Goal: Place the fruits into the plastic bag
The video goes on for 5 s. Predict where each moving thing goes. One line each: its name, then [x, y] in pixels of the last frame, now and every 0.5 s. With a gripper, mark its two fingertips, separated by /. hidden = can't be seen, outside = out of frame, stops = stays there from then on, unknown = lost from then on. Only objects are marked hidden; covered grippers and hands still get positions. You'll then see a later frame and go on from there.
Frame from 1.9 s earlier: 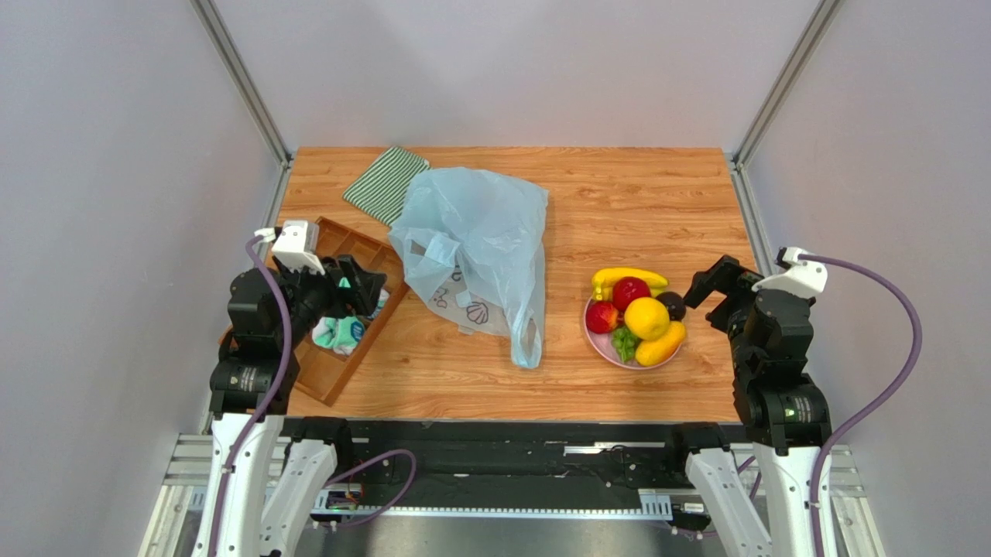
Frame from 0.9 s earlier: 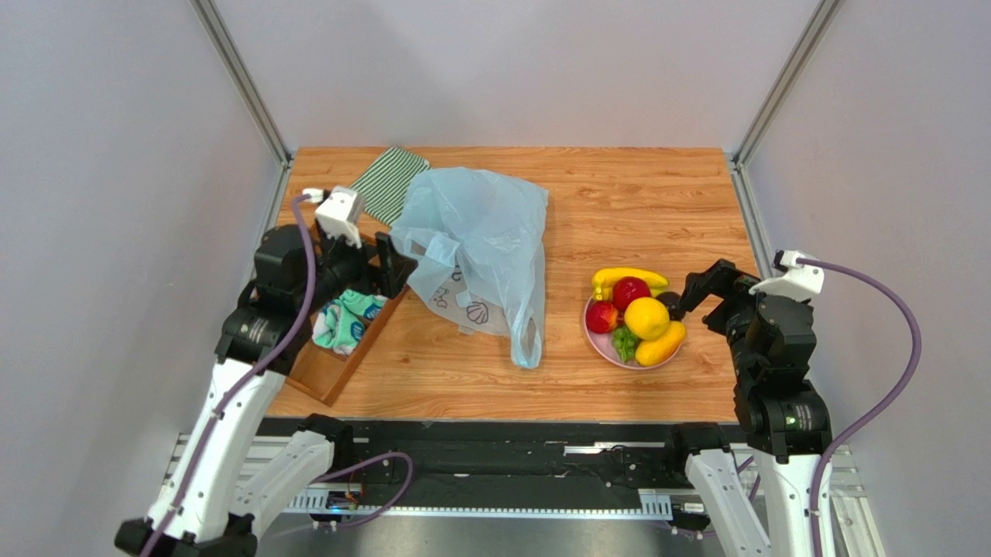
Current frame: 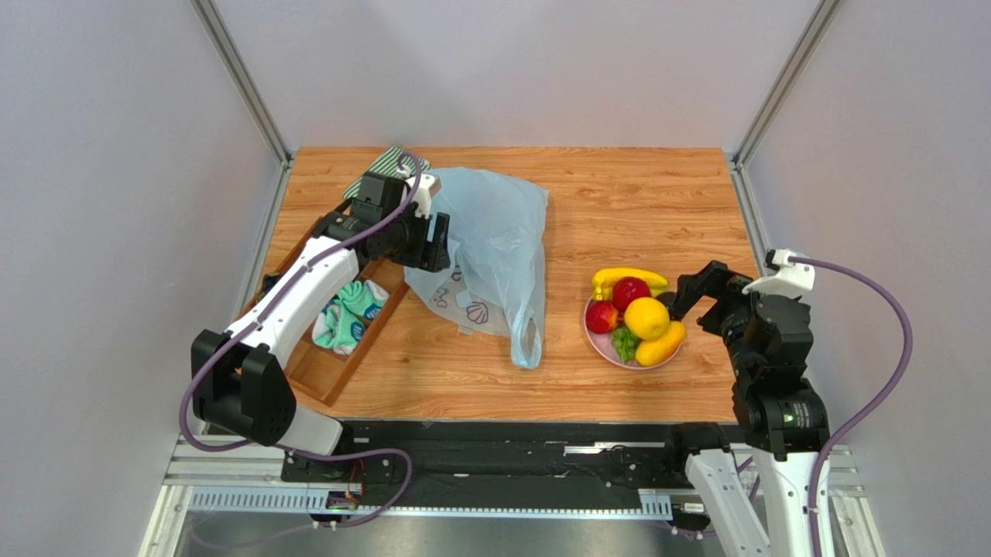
light blue plastic bag: [477, 255] [478, 255] [491, 258] [511, 259] [506, 265] [505, 266] [505, 266] [505, 266] [506, 266] [502, 269] [491, 272]
round yellow fruit: [646, 317] [646, 317] [646, 317] [646, 317] [646, 317] [646, 317] [646, 317] [646, 317] [596, 296] [509, 300] [486, 291]
robot's left gripper: [420, 256]/[449, 264] [433, 255]/[450, 259] [460, 254]/[460, 254] [466, 252]/[466, 252] [459, 251]/[459, 251] [458, 252]/[458, 252] [457, 252]/[457, 252] [457, 252]/[457, 252] [458, 251]/[458, 251] [461, 257]/[461, 257] [454, 272]/[454, 272]
robot's right gripper: [682, 277]/[730, 295] [678, 278]/[726, 295] [677, 283]/[726, 299] [651, 295]/[697, 310] [637, 307]/[680, 322] [633, 309]/[676, 324] [629, 307]/[669, 321] [632, 310]/[664, 320] [606, 286]/[638, 288] [483, 310]/[514, 301] [469, 270]/[505, 265]

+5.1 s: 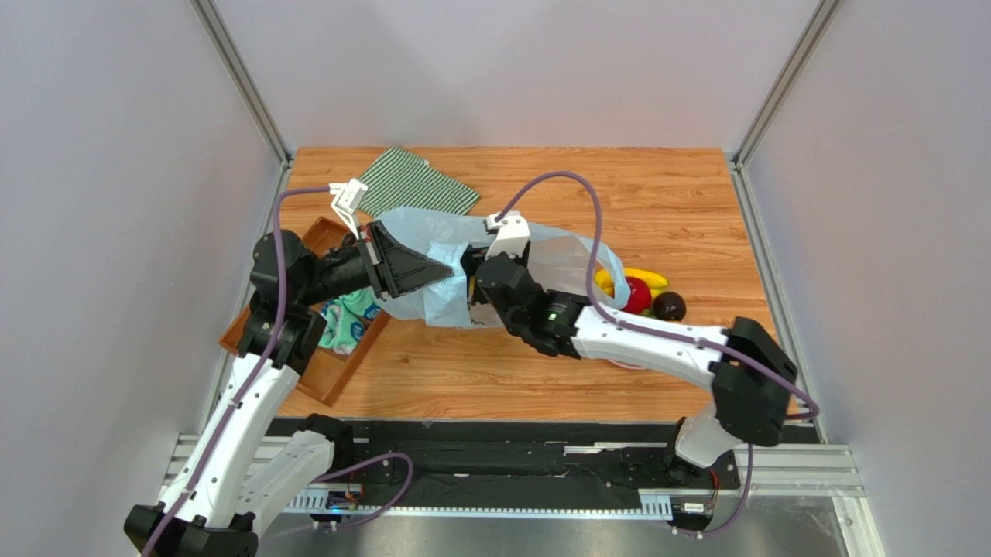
light blue plastic bag: [488, 272] [459, 284] [455, 283] [454, 284] [452, 294] [446, 294] stops
round yellow fruit: [483, 288] hidden [497, 305] [496, 302] [499, 300] [497, 309] stops
robot's left gripper: [452, 267]/[452, 267] [442, 244]/[442, 244] [446, 242]/[446, 242] [448, 245]/[448, 245] [436, 232]/[436, 232] [429, 237]/[429, 237] stops
robot's right gripper: [458, 268]/[494, 264] [486, 286]/[520, 282] [486, 298]/[527, 291] [474, 301]/[515, 292] [516, 282]/[557, 273] [602, 270]/[649, 278] [611, 285]/[656, 294] [612, 288]/[655, 298] [611, 291]/[652, 300] [615, 292]/[649, 299] [622, 277]/[658, 285]

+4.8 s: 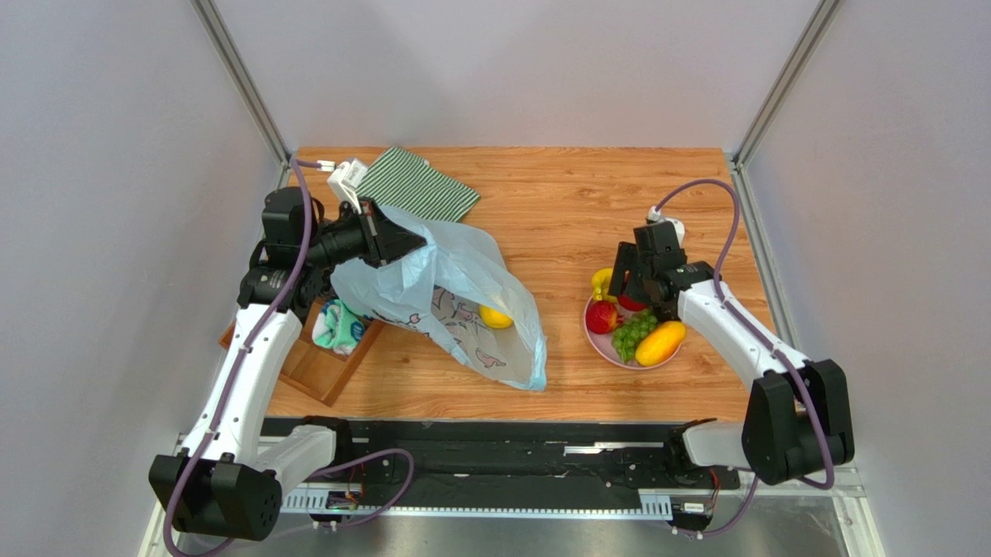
red apple: [632, 292] [616, 265] [490, 326] hidden [466, 305] [465, 303] [461, 303] stops
robot's right gripper: [617, 288]/[652, 296] [609, 267]/[645, 272] [483, 338]/[508, 312] [479, 320]/[512, 301] [455, 299]/[489, 285] [452, 302]/[485, 291] [449, 306]/[489, 292] [456, 305]/[493, 288] [484, 302]/[520, 282] [537, 305]/[576, 294] [538, 330]/[567, 322]

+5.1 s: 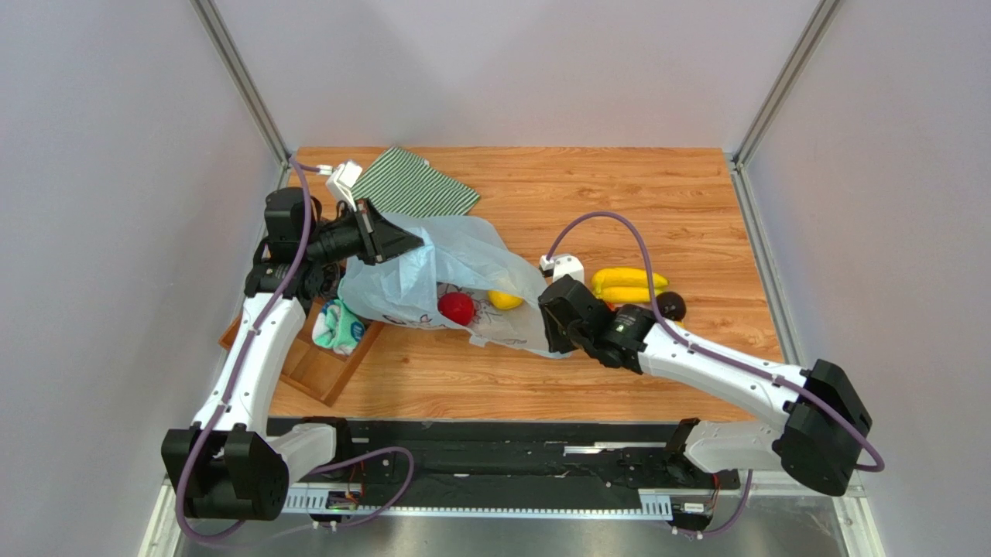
light blue plastic bag: [452, 285] [475, 263] [474, 268] stops
red apple: [457, 308] [484, 306] hidden hidden hidden hidden hidden hidden hidden hidden hidden
yellow banana bunch: [629, 285] [629, 285] [629, 285] [629, 285] [629, 285] [629, 285] [629, 285] hidden hidden hidden [630, 258]
robot's left gripper: [421, 240]/[421, 240] [410, 215]/[410, 215] [403, 218]/[403, 218] [407, 227]/[407, 227] [407, 229]/[407, 229] [406, 229]/[406, 229] stops
robot's right gripper: [547, 334]/[557, 331] [544, 238]/[544, 238] [550, 236]/[550, 236] [525, 253]/[569, 239] [557, 226]/[606, 212] [624, 248]/[662, 260] [596, 284]/[627, 289] [587, 287]/[610, 288] [592, 289]/[604, 289] [595, 289]/[602, 288] [598, 266]/[605, 265]

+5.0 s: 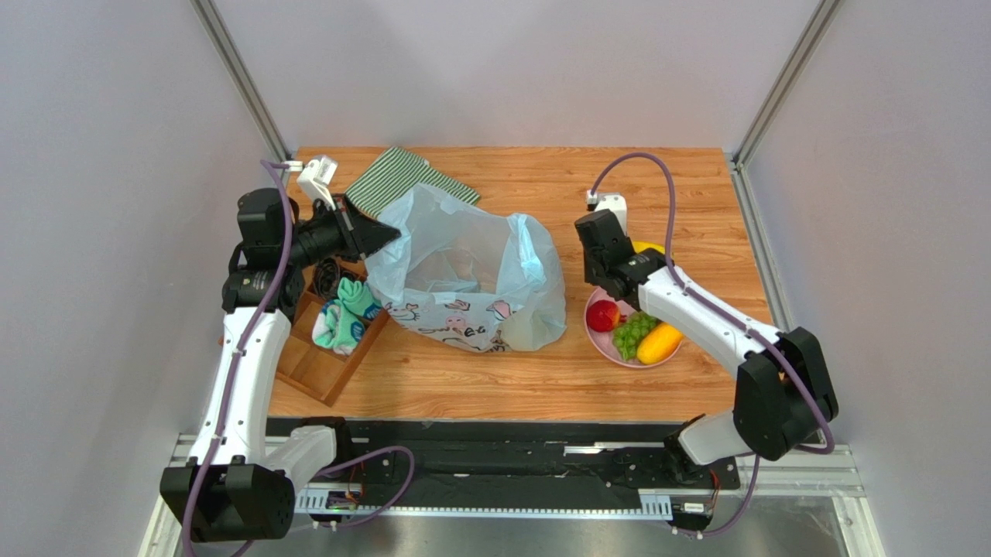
yellow banana bunch: [630, 258] [652, 182] [483, 235] [456, 249] [476, 263] hidden hidden hidden [492, 291] stops
robot's right gripper: [597, 267]/[604, 267] [623, 213]/[631, 213] [492, 245]/[495, 238] [447, 260]/[452, 258] [463, 266]/[470, 265] [474, 291]/[484, 289] [463, 290]/[491, 283] [422, 290]/[450, 272] [450, 248]/[481, 225] [579, 173]/[618, 174] [612, 262]/[647, 268]

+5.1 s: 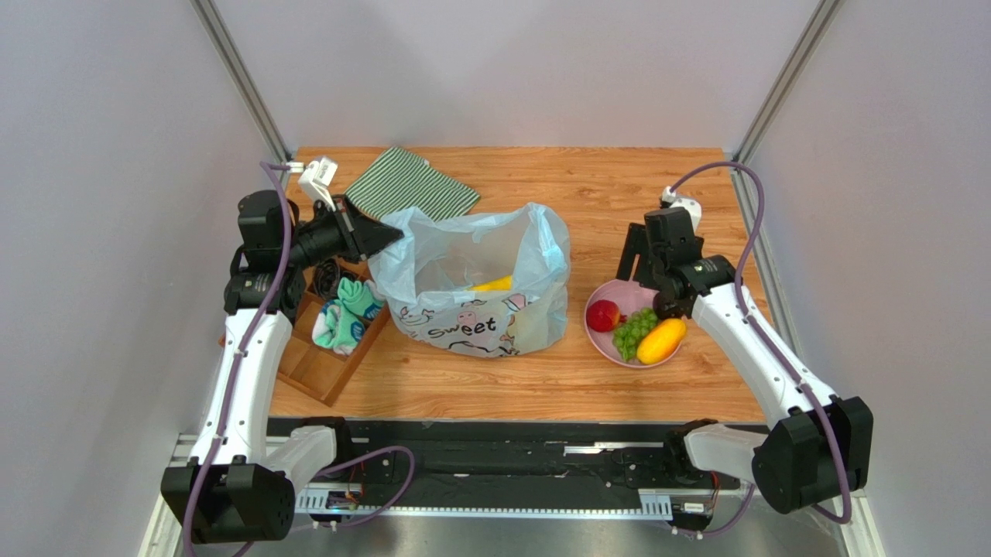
dark purple plum: [669, 306] [669, 306] [669, 306] [667, 304] [658, 279] [557, 243] [466, 240] hidden hidden hidden hidden
robot's right gripper: [627, 269]/[666, 277] [647, 284]/[685, 294] [651, 295]/[689, 305] [653, 300]/[684, 307] [648, 269]/[680, 279] [532, 236]/[558, 226] [444, 250]/[475, 238] [461, 281]/[491, 268] [472, 306]/[503, 292] [468, 309]/[507, 292] [443, 293]/[480, 270]

